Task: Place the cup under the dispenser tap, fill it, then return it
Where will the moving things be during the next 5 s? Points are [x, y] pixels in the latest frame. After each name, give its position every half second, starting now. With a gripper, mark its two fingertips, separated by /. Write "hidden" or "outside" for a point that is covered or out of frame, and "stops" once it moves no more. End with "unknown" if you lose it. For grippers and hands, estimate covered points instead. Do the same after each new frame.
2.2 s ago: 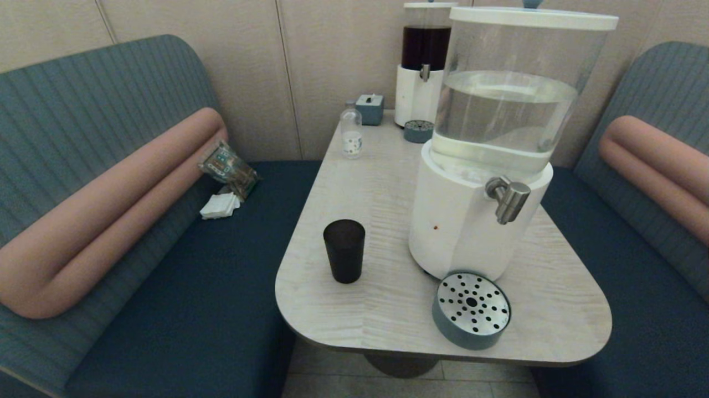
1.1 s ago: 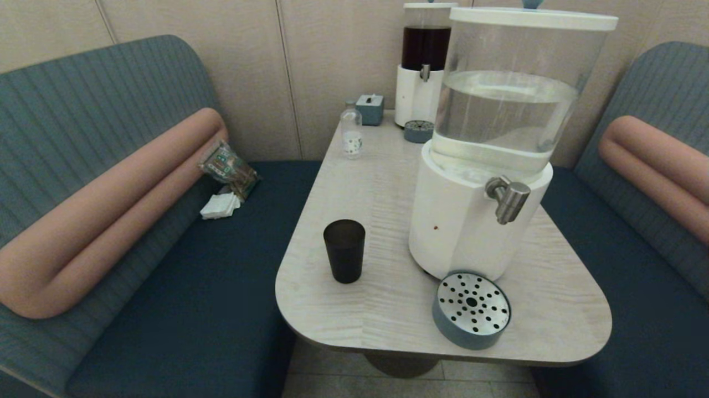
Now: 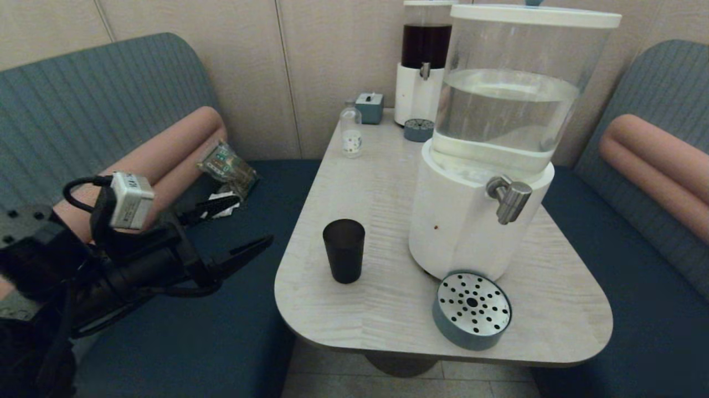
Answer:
black cup: [345, 251] [345, 251] [345, 251] [345, 251] [346, 246] [349, 236] [350, 232] [350, 232] [351, 236] [376, 242] [416, 250]
robot's left gripper: [234, 196]/[268, 233] [254, 215]/[283, 250] [279, 237]/[300, 271] [299, 237]/[318, 269] [322, 232]/[343, 263] [327, 221]/[351, 248] [330, 220]/[355, 246] [337, 217]/[363, 244] [344, 226]/[359, 242] [348, 234]/[364, 251] [393, 236]/[415, 258]

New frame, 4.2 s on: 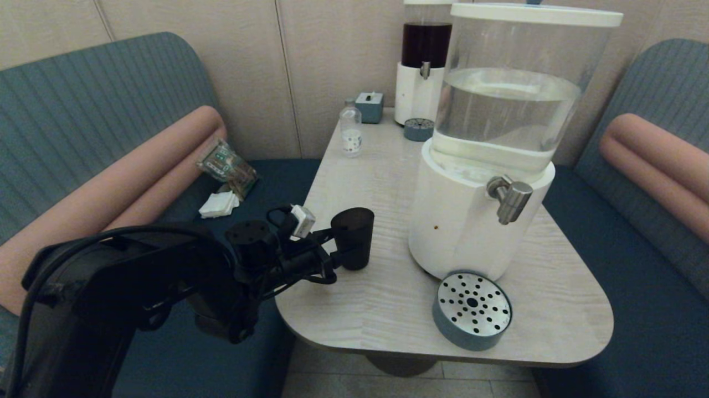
black cup: [352, 238] [392, 246] [431, 253] [464, 261] [471, 266] [477, 271] [482, 274] stops
robot's left gripper: [346, 227]/[361, 243] [357, 237]/[374, 256] [421, 235]/[446, 259] [451, 245]/[475, 268] [458, 253]/[481, 274] [460, 260]/[485, 284] [457, 258]/[493, 294] [452, 258]/[493, 299] [439, 270]/[482, 315] [426, 288]/[454, 319] [439, 309]/[440, 310]

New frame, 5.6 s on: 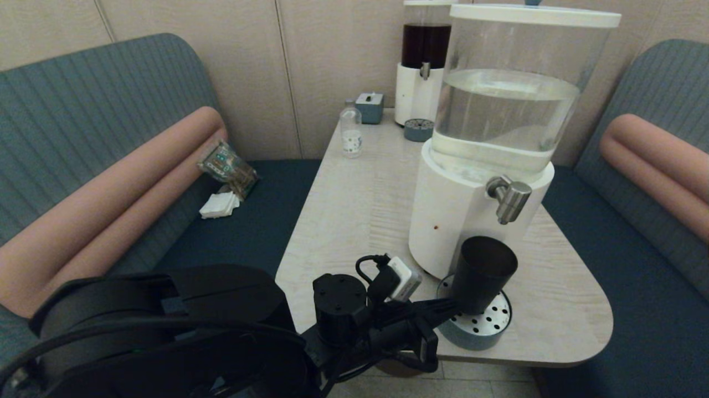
robot's left gripper: [455, 299]/[456, 300] [460, 289]/[461, 289] [456, 302]/[457, 303] [383, 252]/[385, 253] [6, 120]/[7, 119] outside outside outside stops

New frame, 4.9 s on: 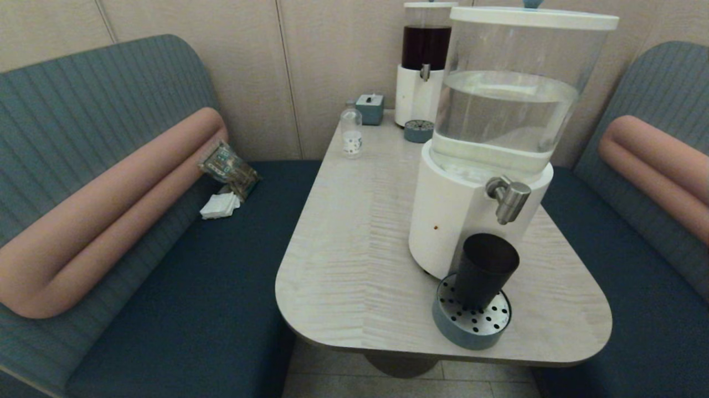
robot's right gripper: outside [620, 155]/[621, 155] [557, 177]/[558, 177] [547, 173]/[549, 173] [537, 173]/[538, 173] [525, 172]/[526, 172] [511, 173]/[513, 173] [505, 174]/[506, 173] [500, 176]/[501, 176] [493, 173]/[494, 173] [494, 175]/[495, 175]

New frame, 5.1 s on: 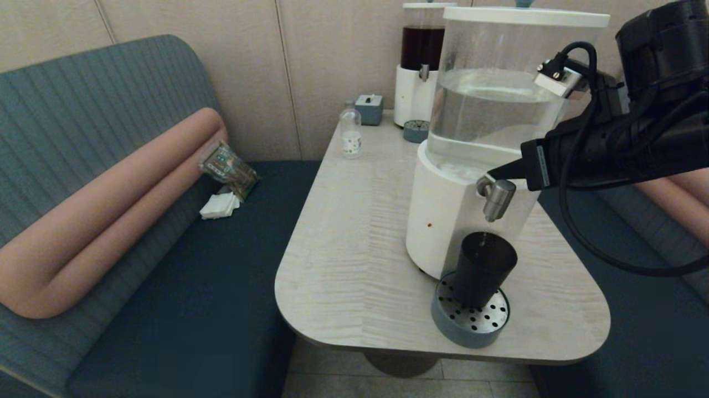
robot's right gripper: [494, 177]/[495, 177] [494, 179]/[495, 179] [502, 177]/[503, 177] [522, 173]/[524, 173] [579, 188]/[580, 188] outside outside outside outside outside outside

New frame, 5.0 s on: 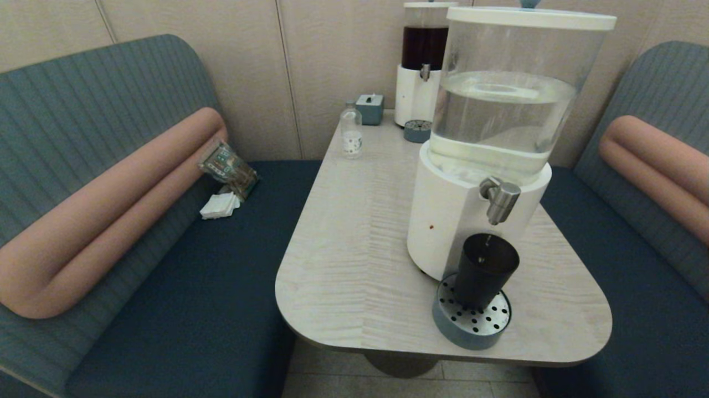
robot's left gripper: outside outside outside outside outside [192, 129]/[191, 127] [323, 194]/[323, 192] [397, 196]/[398, 195] [429, 207]/[430, 206] [461, 200]/[461, 199] [474, 197]/[474, 196]

